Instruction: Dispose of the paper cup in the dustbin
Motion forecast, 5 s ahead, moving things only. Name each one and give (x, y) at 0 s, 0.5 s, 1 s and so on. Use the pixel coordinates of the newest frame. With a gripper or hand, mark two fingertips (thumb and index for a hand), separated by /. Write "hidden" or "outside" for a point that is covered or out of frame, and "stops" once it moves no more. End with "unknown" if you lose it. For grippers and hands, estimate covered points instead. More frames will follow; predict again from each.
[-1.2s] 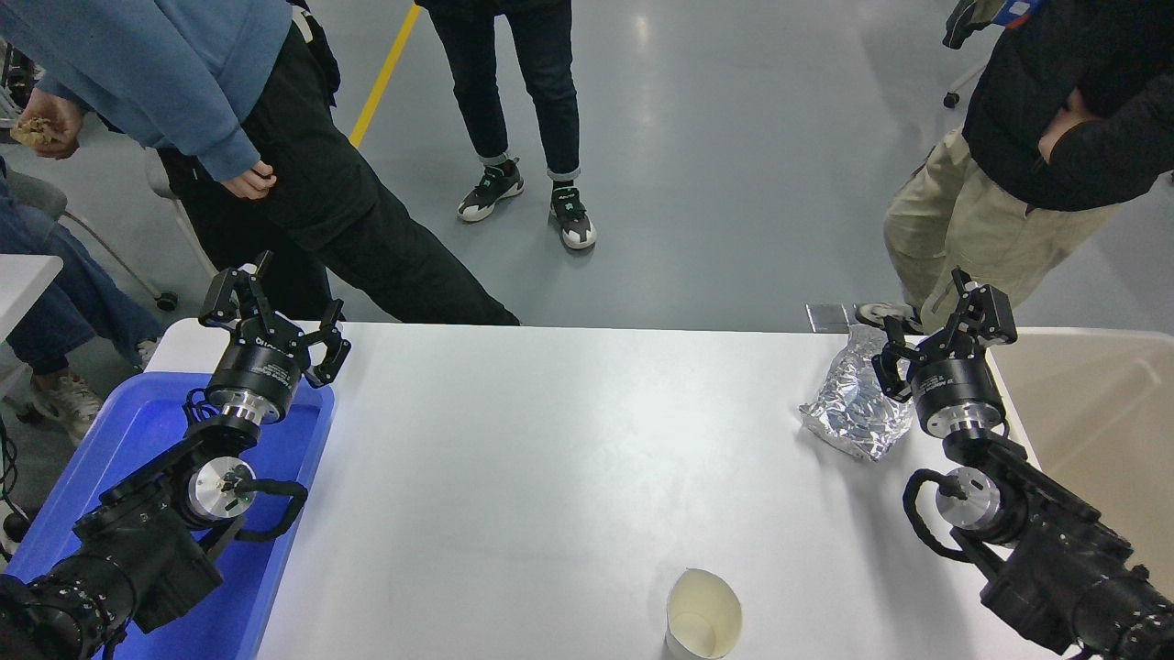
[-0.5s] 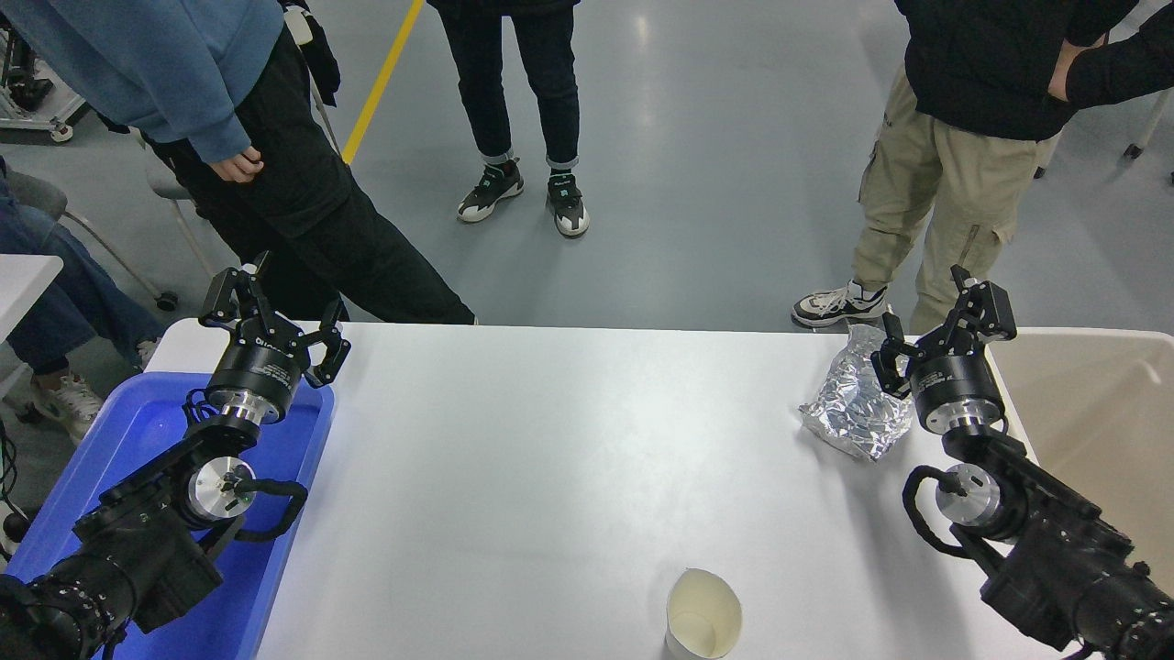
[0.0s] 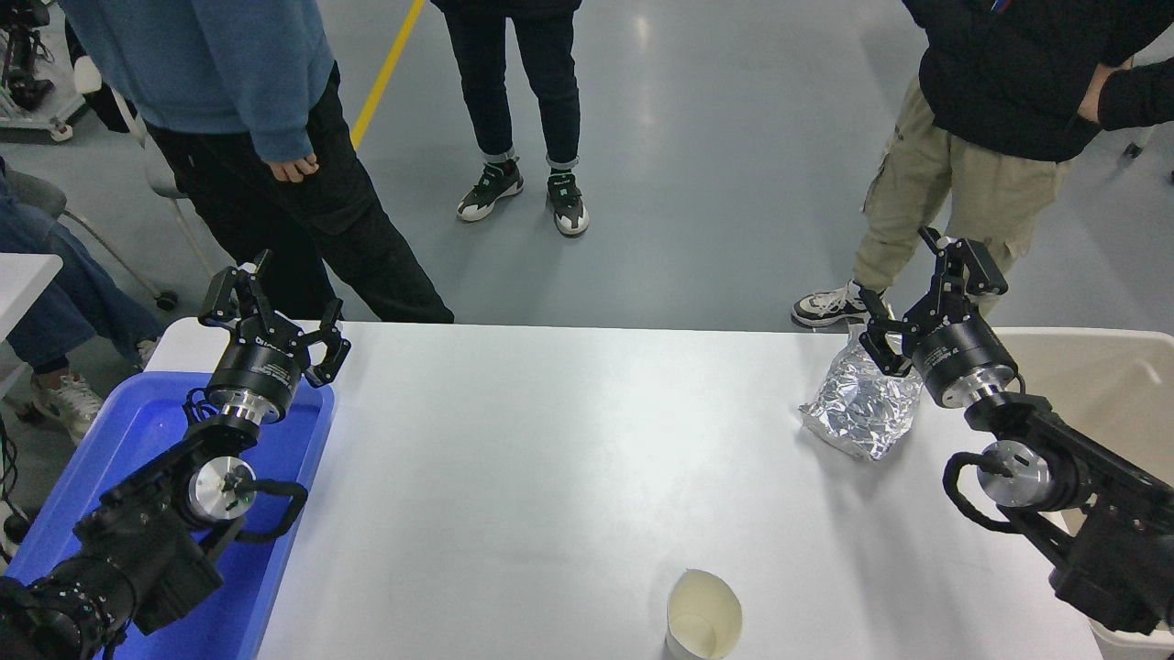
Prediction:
white paper cup: (703, 618) (703, 618) (703, 618) (703, 618) (703, 618) (703, 618) (703, 618) (702, 618) (699, 604) (706, 523) (719, 433)
crumpled brown paper ball: hidden (226, 92) hidden hidden hidden hidden (273, 119) hidden (336, 97) hidden hidden
left hand of person in blue: outside (249, 79)/(235, 110) outside outside outside outside (277, 101)/(299, 121) outside (342, 69)/(352, 92) (352, 4)/(343, 16) outside
right hand of person in blue: (314, 160)/(312, 172) (408, 137)/(412, 152) (453, 121)/(457, 132) (450, 124)/(456, 141) (442, 128)/(449, 150) outside (380, 28)/(385, 59) outside (385, 79)/(398, 130) outside outside
robot's right gripper: (921, 223)/(867, 282) (824, 278)/(825, 342) (756, 404)/(803, 421) (729, 544)/(774, 504) (726, 612)/(757, 553) (705, 623)/(740, 567) (700, 607)/(733, 561) (700, 591)/(700, 591) (700, 591)/(700, 591) (711, 492)/(711, 492) (722, 377)/(722, 377)

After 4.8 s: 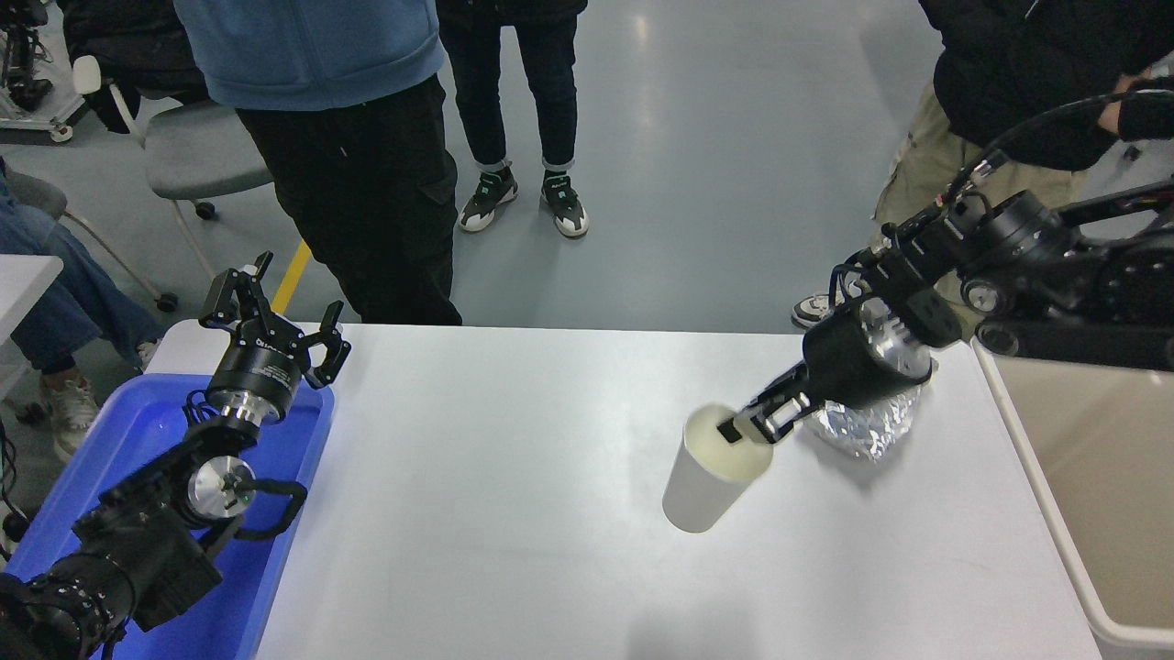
white paper cup: (714, 469) (728, 373) (858, 284) (1098, 272) (1168, 343) hidden (1157, 469) (1147, 488) hidden hidden hidden
crumpled brown paper ball: hidden (273, 119) hidden hidden hidden hidden (328, 75) hidden hidden hidden hidden
left hand of person in blue: outside (273, 99)/(297, 117) outside outside outside outside (326, 53)/(356, 75) outside outside outside (240, 147)/(233, 165)
right hand of person in blue: outside (402, 70)/(396, 106) outside outside outside outside outside outside outside outside (372, 75)/(387, 108)
robot's right gripper: (722, 419)/(722, 419) (744, 331)/(744, 331) (915, 253)/(915, 253) (1137, 264)/(1137, 264) outside outside outside outside outside outside outside

